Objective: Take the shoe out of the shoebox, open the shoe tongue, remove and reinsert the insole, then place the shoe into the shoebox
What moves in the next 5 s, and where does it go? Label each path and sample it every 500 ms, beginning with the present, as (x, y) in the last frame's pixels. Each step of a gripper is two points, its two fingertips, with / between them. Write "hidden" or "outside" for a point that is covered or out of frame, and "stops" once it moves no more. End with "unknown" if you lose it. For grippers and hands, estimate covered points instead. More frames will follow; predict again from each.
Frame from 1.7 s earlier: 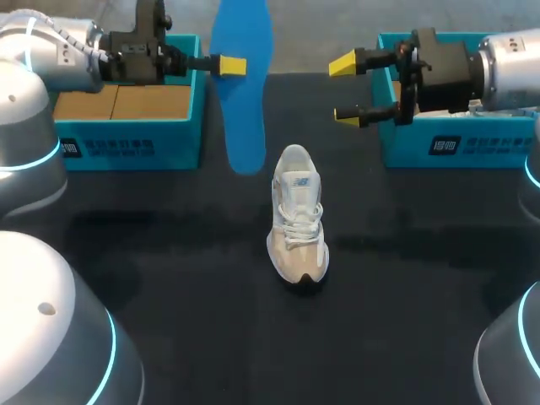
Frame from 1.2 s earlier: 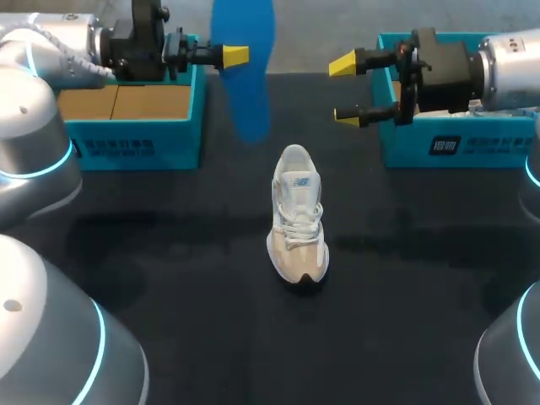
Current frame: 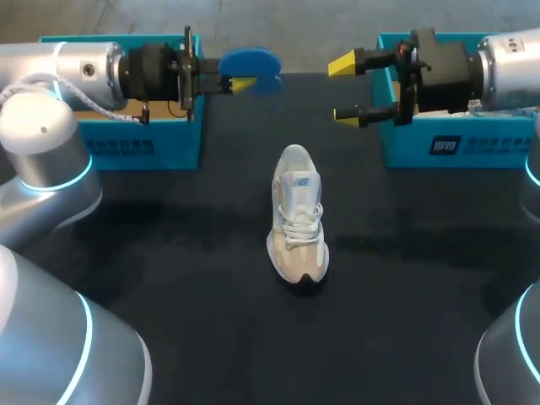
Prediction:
black and blue insole: (252, 72) (255, 73) (257, 74) (261, 75) (274, 77) (283, 77) (287, 76) (293, 72) (302, 64) (309, 55) (307, 41)
robot's left gripper: (256, 73)/(256, 76) (256, 67)/(256, 70) (257, 69)/(257, 72) (264, 75)/(264, 77) (277, 76)/(277, 79) (288, 74)/(289, 77) (289, 74)/(290, 76) (288, 70)/(288, 76) (261, 55)/(262, 90) (239, 61)/(230, 98) (232, 71)/(216, 103)
robot's right gripper: (329, 73)/(334, 112) (329, 73)/(334, 112) (329, 73)/(334, 112) (326, 72)/(332, 112) (307, 68)/(314, 99) (293, 78)/(297, 97) (291, 84)/(293, 93) (289, 88)/(290, 90) (301, 86)/(302, 88) (313, 70)/(313, 72) (310, 56)/(310, 57)

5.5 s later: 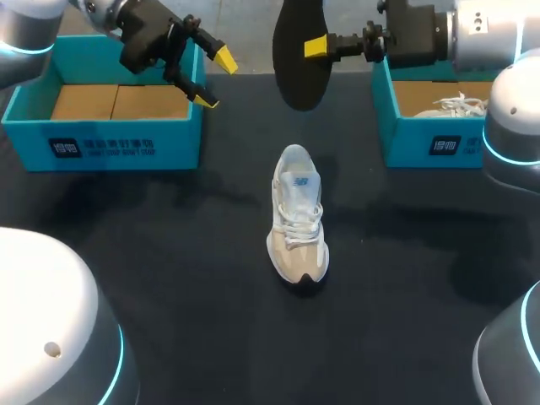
black and blue insole: (302, 35) (307, 36) (312, 37) (318, 43) (306, 65) (305, 84) (302, 86) (298, 89) (300, 95) (297, 105) (294, 115)
robot's left gripper: (233, 71)/(216, 102) (234, 71)/(216, 101) (235, 74)/(216, 103) (233, 77)/(213, 102) (242, 102)/(220, 125) (249, 117)/(227, 140) (250, 117)/(228, 140) (255, 116)/(233, 140) stops
robot's right gripper: (305, 50)/(306, 51) (305, 50)/(306, 51) (316, 55)/(316, 55) (321, 63)/(321, 63) (308, 88)/(308, 88) (307, 107)/(307, 107) (307, 108)/(308, 108) (300, 115)/(300, 115) (301, 121)/(301, 120) (296, 131)/(297, 131) (294, 142)/(294, 141)

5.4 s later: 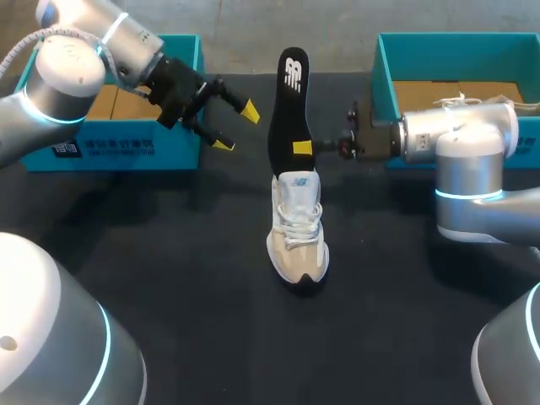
black and blue insole: (291, 123) (292, 122) (293, 125) (294, 135) (294, 145) (295, 143) (295, 146) (295, 157) (294, 158) (292, 162) (292, 169)
robot's right gripper: (293, 147)/(293, 147) (296, 144)/(296, 144) (296, 149)/(296, 148) (297, 162)/(297, 161) (298, 173)/(298, 173) (298, 164)/(299, 161) (296, 157)/(296, 157) (299, 173)/(299, 172) (296, 166)/(297, 164) (291, 159)/(292, 159) (293, 180)/(293, 179)

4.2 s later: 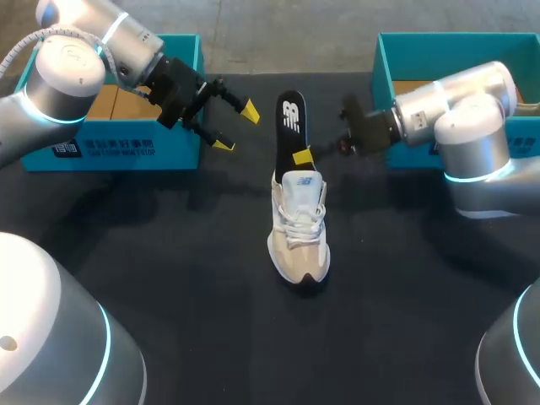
black and blue insole: (294, 158) (291, 165) (292, 171) (293, 177) (293, 184) (293, 194) (294, 194) (294, 205) (296, 210) stops
robot's right gripper: (294, 160)/(295, 158) (291, 166)/(291, 166) (292, 178)/(292, 177) (288, 159)/(290, 157) (286, 167)/(287, 167) (286, 180)/(286, 180) (286, 165)/(287, 163) (283, 175)/(283, 175) (282, 183)/(284, 181) (285, 173)/(287, 170) (293, 173)/(295, 171)

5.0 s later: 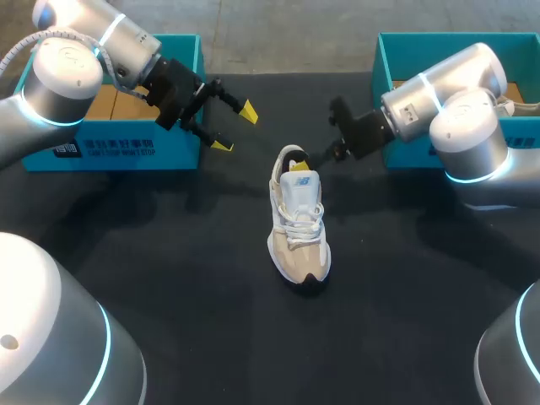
robot's left gripper: (254, 120)/(232, 145) (254, 120)/(232, 145) (254, 120)/(232, 145) (254, 120)/(232, 145) (254, 120)/(232, 145) (254, 120)/(232, 145) (254, 120)/(232, 145) (253, 119)/(231, 144) (230, 101)/(208, 129) (205, 82)/(184, 113) (192, 69)/(172, 101)
robot's right gripper: (293, 173)/(295, 171) (290, 171)/(290, 170) (283, 175)/(283, 175) (282, 173)/(284, 170) (282, 156)/(286, 151) (283, 134)/(288, 132) (298, 136)/(298, 136) (301, 136)/(301, 136) (303, 147)/(303, 147) (290, 161)/(290, 161) (294, 178)/(294, 178)

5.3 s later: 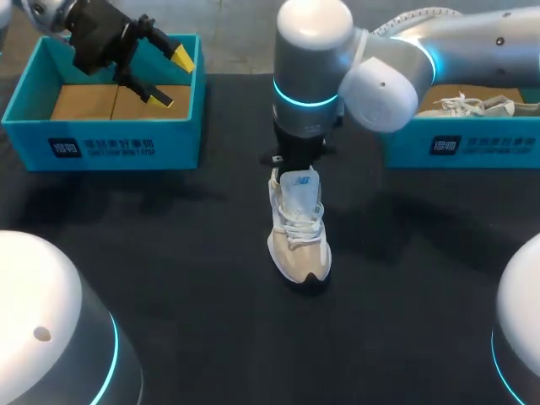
robot's right gripper: (294, 185)/(294, 185) (296, 194)/(296, 194) (292, 179)/(292, 179) (290, 179)/(290, 179) (292, 180)/(292, 180) (296, 175)/(296, 175) (302, 187)/(302, 187) (298, 194)/(298, 194) (284, 199)/(311, 197) (276, 193)/(318, 190) (282, 180)/(325, 177)

